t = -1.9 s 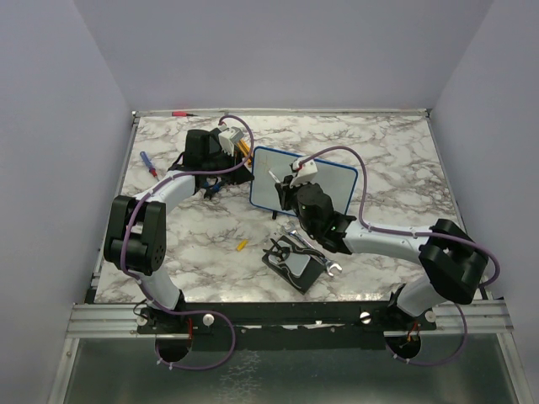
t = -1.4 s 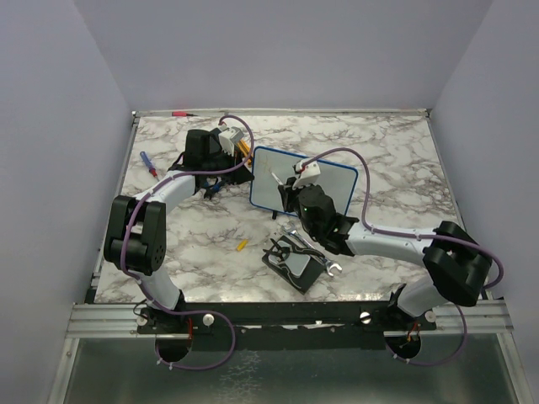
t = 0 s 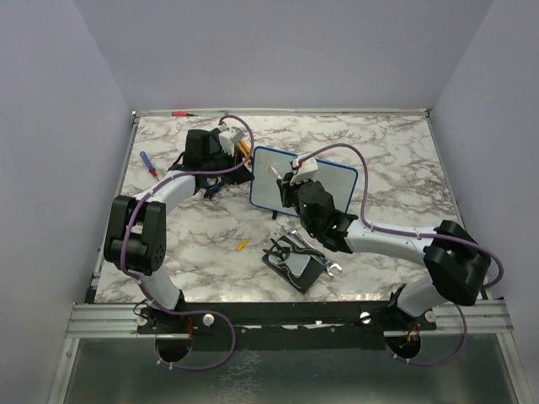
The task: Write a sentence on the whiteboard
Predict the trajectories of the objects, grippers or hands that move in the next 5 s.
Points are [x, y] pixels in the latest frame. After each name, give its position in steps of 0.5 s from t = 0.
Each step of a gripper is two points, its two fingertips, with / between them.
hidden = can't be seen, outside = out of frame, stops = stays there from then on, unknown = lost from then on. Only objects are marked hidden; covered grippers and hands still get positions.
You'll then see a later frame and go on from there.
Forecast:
white marker pen: [281, 179] [283, 182] [283, 185] [284, 189] [286, 191] [289, 180] [286, 179] [288, 178] [291, 180] [289, 182] [286, 183]
robot's right gripper: [281, 178]/[282, 178] [285, 177]/[286, 176] [286, 179]/[287, 179] [284, 189]/[285, 189] [285, 191]/[286, 191] [287, 180]/[289, 179] [284, 178]/[285, 178] [286, 176]/[287, 176] [291, 180]/[292, 180] [287, 183]/[288, 182] [284, 183]/[285, 183]

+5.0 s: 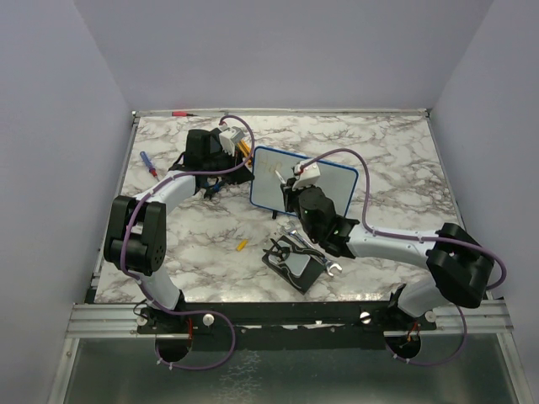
white marker pen: [286, 183] [290, 184] [290, 186] [294, 189] [294, 187] [291, 187] [289, 190] [294, 193] [296, 194] [296, 194] [305, 191]
robot's right gripper: [284, 183]/[285, 183] [288, 184]/[289, 183] [289, 185]/[290, 185] [294, 188]/[295, 188] [294, 185]/[296, 185] [289, 185]/[290, 185] [289, 190]/[290, 189] [293, 192]/[294, 192] [296, 192]/[297, 192] [291, 193]/[292, 193] [301, 196]/[303, 196]

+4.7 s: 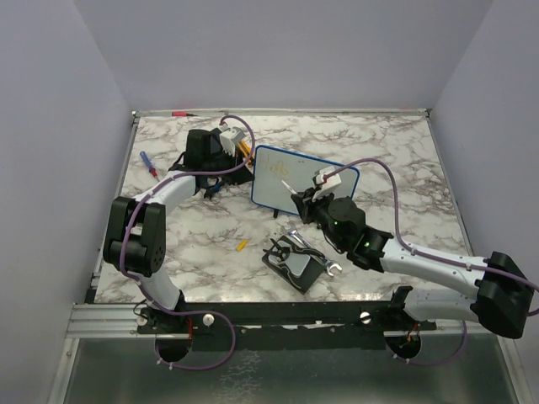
white marker pen: [296, 194] [312, 188] [310, 185] [311, 182] [311, 185] [310, 194] stops
robot's right gripper: [294, 194]/[295, 193] [310, 189]/[311, 189] [309, 185]/[310, 185] [312, 180]/[313, 180] [312, 182]/[313, 182] [309, 194]/[310, 194] stops

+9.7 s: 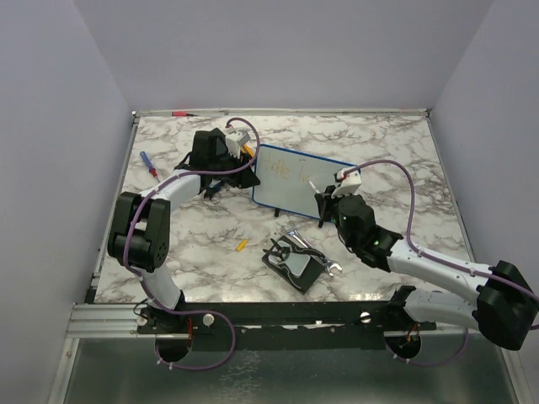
white marker pen: [319, 194] [320, 191] [321, 191] [317, 197] [314, 197] [323, 185] [326, 186] [325, 185] [324, 196] [324, 197] [329, 193]

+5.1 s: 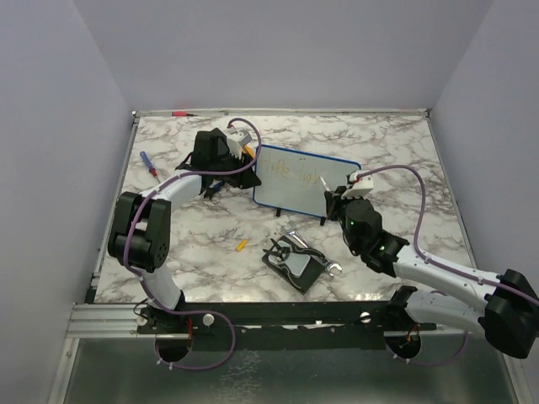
white marker pen: [329, 192] [330, 196] [331, 198] [334, 197] [332, 195] [338, 194] [339, 193] [337, 191] [336, 193] [335, 199] [338, 200]
robot's right gripper: [329, 190]/[330, 190] [331, 195]/[332, 195] [330, 197]/[331, 197] [334, 195]/[335, 195] [331, 193]/[333, 193] [338, 193]/[339, 193] [338, 193]/[339, 193] [336, 188]/[337, 188] [335, 190]/[336, 190] [335, 198]/[336, 198] [337, 199]/[339, 199]

